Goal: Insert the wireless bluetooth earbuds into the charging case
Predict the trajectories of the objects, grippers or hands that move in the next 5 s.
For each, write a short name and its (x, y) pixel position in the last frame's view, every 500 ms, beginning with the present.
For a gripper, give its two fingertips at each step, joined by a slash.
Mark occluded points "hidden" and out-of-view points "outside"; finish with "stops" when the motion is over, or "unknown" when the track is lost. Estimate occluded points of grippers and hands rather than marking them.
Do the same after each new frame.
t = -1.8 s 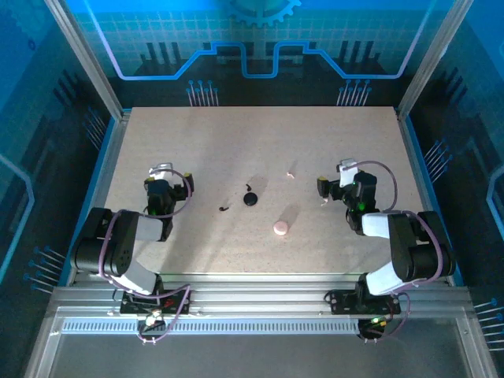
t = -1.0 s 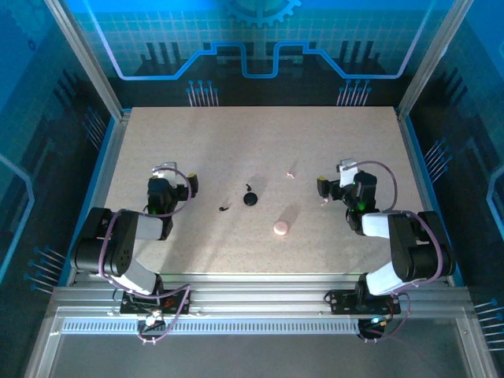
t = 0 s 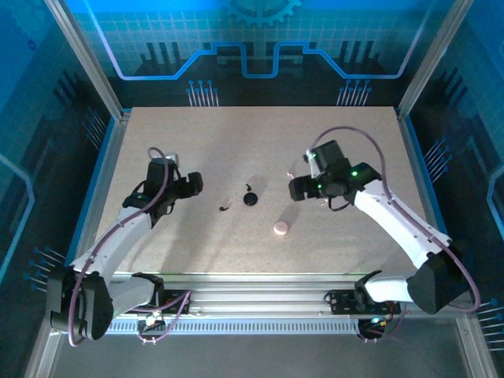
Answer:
pink round charging case: (280, 228) (280, 228) (279, 228) (278, 226) (275, 220) hidden hidden hidden hidden (247, 203) (247, 204)
robot's left gripper: (171, 183)/(196, 179) (167, 197)/(192, 191) (168, 197)/(194, 191) (169, 198)/(195, 191) (174, 199)/(198, 194) (199, 196)/(219, 198) (225, 202)/(238, 212) (240, 203)/(251, 214) (248, 199)/(258, 211) (247, 197)/(256, 206) (248, 197)/(254, 204)
robot's right gripper: (295, 190)/(320, 185) (278, 230)/(298, 229) (271, 231)/(289, 230) (272, 230)/(287, 229) (271, 224)/(283, 223) (262, 205)/(274, 207) (258, 194)/(268, 197) (250, 194)/(259, 198) (247, 196)/(255, 200) stops

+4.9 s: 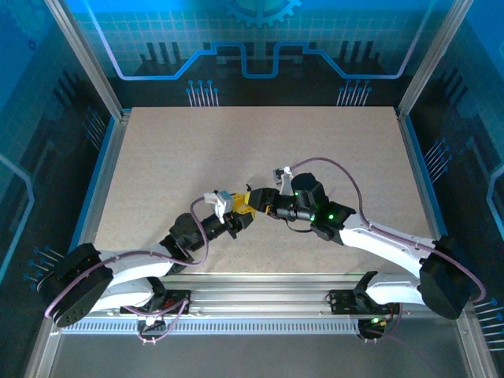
pink round charging case: (246, 203) (250, 208) (255, 212) (258, 217) (259, 221) stops
robot's left gripper: (248, 198)/(255, 205) (249, 202)/(252, 205) (250, 207)/(253, 211) (257, 217)/(258, 222) (256, 220)/(257, 225) (256, 220)/(257, 225) (257, 220)/(258, 225) (257, 216)/(260, 227) (257, 214)/(261, 231) (260, 219)/(263, 235) (263, 222)/(265, 235)
robot's right gripper: (246, 198)/(254, 202) (246, 200)/(256, 203) (261, 196)/(274, 190) (277, 229)/(280, 209) (270, 229)/(268, 211) (267, 224)/(265, 215) (267, 228)/(264, 215) (268, 223)/(267, 217) (277, 218)/(276, 213) (272, 227)/(271, 222) (270, 228)/(268, 223)

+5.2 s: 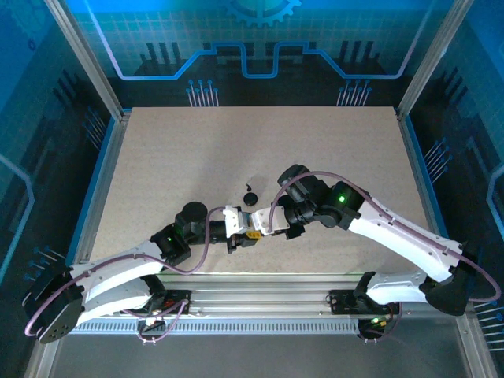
pink round charging case: (258, 224) (259, 224) (260, 224) (261, 223) (262, 222) (260, 219) (253, 211) (246, 207) stops
robot's left gripper: (263, 224)/(265, 233) (264, 225)/(265, 231) (265, 226)/(265, 232) (264, 224)/(265, 229) (262, 220)/(263, 225) (265, 222)/(266, 228) (253, 214)/(255, 219) (247, 210)/(250, 214) stops
robot's right gripper: (268, 228)/(267, 222) (271, 234)/(267, 217) (268, 230)/(266, 214) (269, 224)/(268, 208) (269, 217)/(269, 201) (276, 200)/(279, 184) (286, 187)/(295, 175) (285, 172)/(293, 168) (290, 175)/(299, 172) (286, 177)/(293, 174) (286, 176)/(292, 173)

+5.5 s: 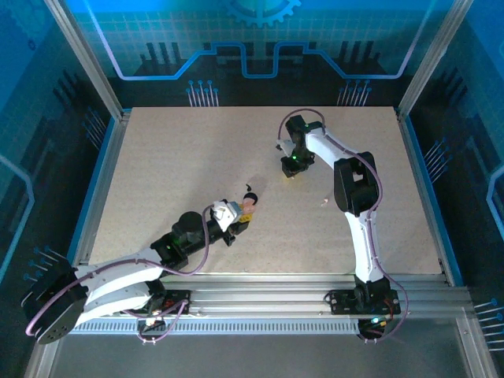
pink round charging case: (248, 206) (254, 205) (260, 203) (268, 199) (273, 195) (273, 191) (273, 188) (274, 186) (274, 185) (270, 184) (260, 192)
pink earbud: (291, 176) hidden hidden hidden hidden (281, 181) (276, 183) (275, 183) (276, 181) (275, 176) (282, 175)
robot's left gripper: (248, 209)/(251, 214) (252, 207)/(255, 211) (259, 205)/(262, 208) (272, 205)/(274, 208) (275, 195)/(278, 199) (275, 193)/(278, 197) (277, 188)/(280, 192) (276, 187)/(279, 191) (276, 186)/(279, 191) (276, 186)/(279, 190) (258, 195)/(261, 199)
robot's right gripper: (288, 176)/(292, 174) (290, 178)/(293, 177) (291, 177)/(294, 176) (289, 174)/(292, 173) (287, 176)/(290, 173) (282, 182)/(285, 180) (276, 184)/(279, 182) (277, 185)/(280, 183) (278, 183)/(281, 181) (275, 177)/(278, 174) (285, 182)/(288, 181)

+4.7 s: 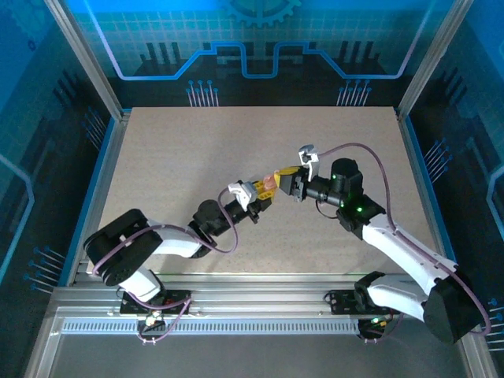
pink round charging case: (269, 183) (260, 197) (259, 211) (258, 212) (257, 213) (256, 212) (256, 211) (256, 211) (255, 210) (257, 209) (261, 204)
pink earbud: (275, 174) hidden hidden (306, 214) (306, 214) (306, 214) (307, 214) (307, 215) (308, 215) (309, 215) hidden
robot's left gripper: (270, 185)/(274, 189) (258, 201)/(261, 205) (260, 213)/(262, 218) (259, 213)/(262, 218) (257, 214)/(260, 219) (257, 213)/(259, 218) (257, 213)/(259, 218) (257, 213)/(259, 218) (256, 212)/(259, 217) (259, 213)/(261, 217) (265, 207)/(268, 211)
robot's right gripper: (276, 175)/(279, 173) (291, 193)/(294, 192) (300, 208)/(304, 207) (305, 212)/(309, 211) (302, 205)/(311, 204) (304, 205)/(315, 205) (301, 210)/(312, 211) (303, 214)/(311, 215) (306, 214)/(310, 215) (303, 210)/(307, 210) (291, 197)/(295, 197)

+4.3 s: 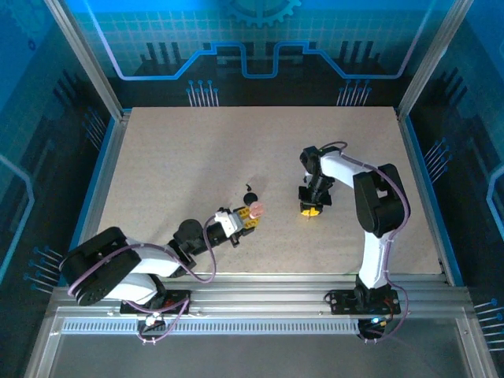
pink round charging case: (255, 210) (260, 206) (264, 202) (268, 198) stops
pink earbud: (309, 215) hidden hidden hidden hidden (271, 193) stops
robot's left gripper: (256, 212)/(259, 217) (264, 209)/(266, 214) (268, 204)/(270, 208) (269, 199)/(272, 203) stops
robot's right gripper: (306, 214)/(310, 214) (295, 201)/(299, 202) (286, 191)/(289, 191) (283, 192)/(287, 192) (275, 190)/(279, 189) (272, 190)/(275, 189) (271, 190)/(275, 190) (274, 192)/(277, 191) (274, 194)/(277, 193) stops

